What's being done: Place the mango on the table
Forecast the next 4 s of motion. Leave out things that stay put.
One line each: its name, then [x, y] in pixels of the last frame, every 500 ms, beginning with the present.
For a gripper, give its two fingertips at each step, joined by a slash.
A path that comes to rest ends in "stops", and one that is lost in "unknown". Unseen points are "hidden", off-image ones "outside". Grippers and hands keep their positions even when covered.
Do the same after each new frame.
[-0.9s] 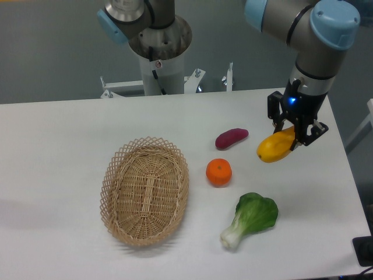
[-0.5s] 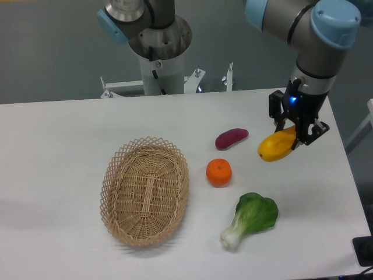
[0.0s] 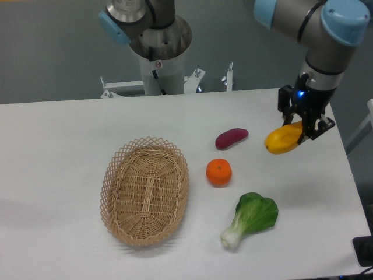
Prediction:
yellow mango: [284, 138] [297, 138] [295, 155] [285, 156] [281, 159] [281, 162] stops
gripper: [299, 139]/[288, 129] [312, 140]/[302, 129] [310, 158]/[302, 148] [296, 158]/[288, 148] [293, 159]/[283, 147] [301, 163]/[282, 141] [318, 163]/[294, 139] [325, 158]/[295, 134] [323, 160]/[290, 138]

